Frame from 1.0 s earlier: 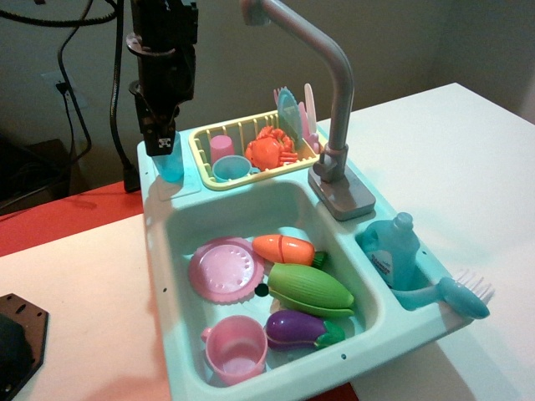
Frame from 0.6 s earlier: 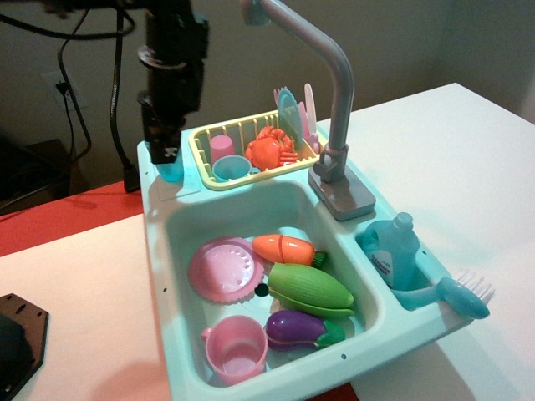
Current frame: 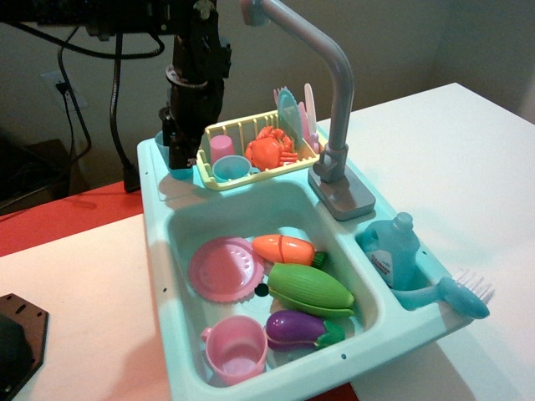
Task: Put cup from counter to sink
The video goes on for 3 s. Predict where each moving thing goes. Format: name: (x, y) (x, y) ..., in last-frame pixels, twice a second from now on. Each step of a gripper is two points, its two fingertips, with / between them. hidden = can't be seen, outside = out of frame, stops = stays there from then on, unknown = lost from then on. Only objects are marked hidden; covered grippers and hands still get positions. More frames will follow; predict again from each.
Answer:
translucent blue cup: (176, 155) (178, 149) (199, 124) (230, 179) (221, 206) (216, 220) (246, 290)
black robot gripper: (190, 166)/(174, 166) (195, 164)/(177, 163) (217, 141)/(200, 141) (252, 211)/(230, 200) (245, 243)/(220, 230) (240, 258)/(214, 242) (233, 246)/(206, 232)

